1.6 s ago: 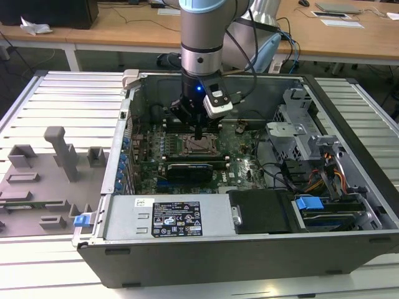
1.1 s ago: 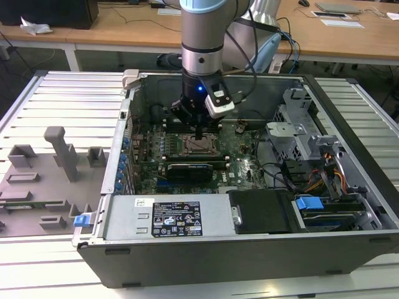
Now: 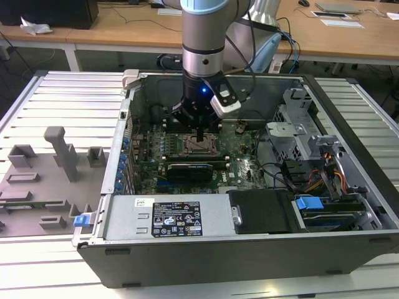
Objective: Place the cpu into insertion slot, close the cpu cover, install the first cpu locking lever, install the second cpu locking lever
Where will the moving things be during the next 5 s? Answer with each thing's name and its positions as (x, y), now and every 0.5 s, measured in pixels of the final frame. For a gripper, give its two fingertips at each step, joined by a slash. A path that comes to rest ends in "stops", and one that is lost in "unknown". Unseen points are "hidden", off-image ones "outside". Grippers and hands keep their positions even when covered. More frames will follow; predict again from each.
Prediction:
gripper: (201, 140)/(200, 140) (201, 139)/(201, 139) (201, 139)/(201, 139) (201, 139)/(201, 139) (201, 139)/(201, 139) (201, 139)/(201, 139) (201, 137)/(201, 137) (201, 139)/(201, 139) (202, 146)/(202, 146) (198, 148)/(198, 148) (198, 148)/(198, 148)

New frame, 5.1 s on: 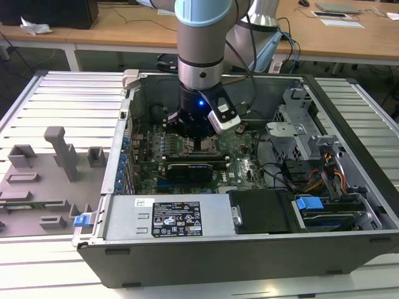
gripper: (198, 149)/(198, 149) (197, 150)/(197, 150) (197, 151)/(197, 151) (195, 152)/(194, 152) (192, 153)/(192, 153) (187, 153)/(187, 153) (185, 153)/(185, 153) stops

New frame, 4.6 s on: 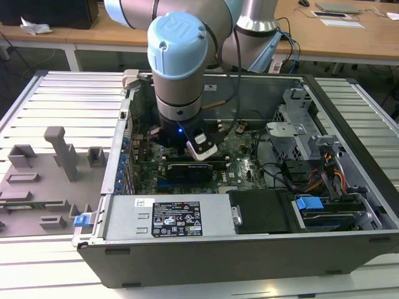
gripper: (182, 153)/(182, 153) (182, 153)/(182, 153) (182, 152)/(182, 152) (183, 150)/(182, 150) (186, 151)/(186, 151) (198, 151)/(198, 151) (203, 147)/(202, 147) (202, 143)/(202, 143) (203, 140)/(203, 140) stops

